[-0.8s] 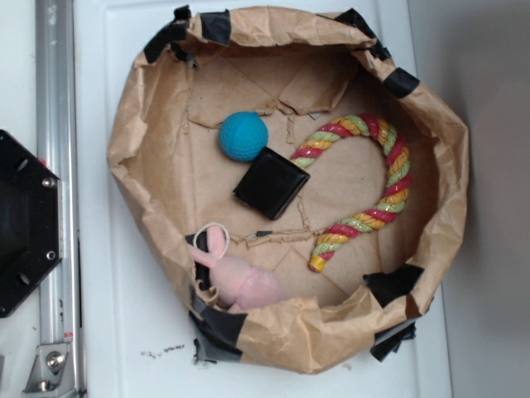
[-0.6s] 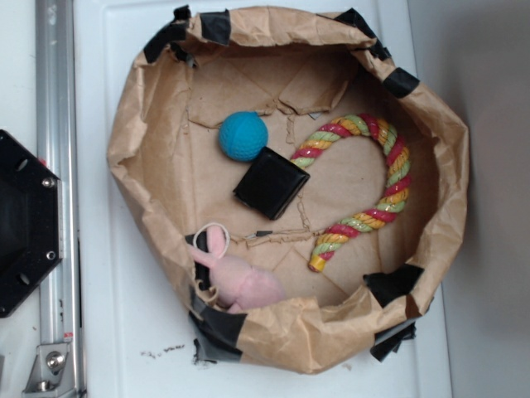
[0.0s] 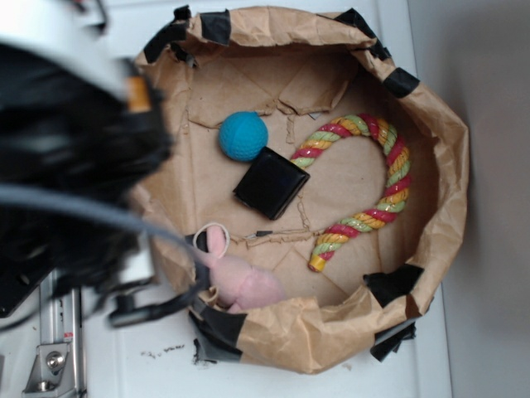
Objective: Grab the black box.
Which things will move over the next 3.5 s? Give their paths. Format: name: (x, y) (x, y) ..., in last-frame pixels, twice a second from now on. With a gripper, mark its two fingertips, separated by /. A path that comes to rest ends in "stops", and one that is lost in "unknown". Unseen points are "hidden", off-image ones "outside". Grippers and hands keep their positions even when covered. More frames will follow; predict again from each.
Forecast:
robot gripper: (131, 133)/(126, 232) (174, 123)/(181, 214) (217, 119)/(265, 182) (245, 144)/(286, 205) (253, 154)/(287, 205) (266, 147)/(292, 197) (280, 139)/(297, 188) (291, 133)/(301, 182)

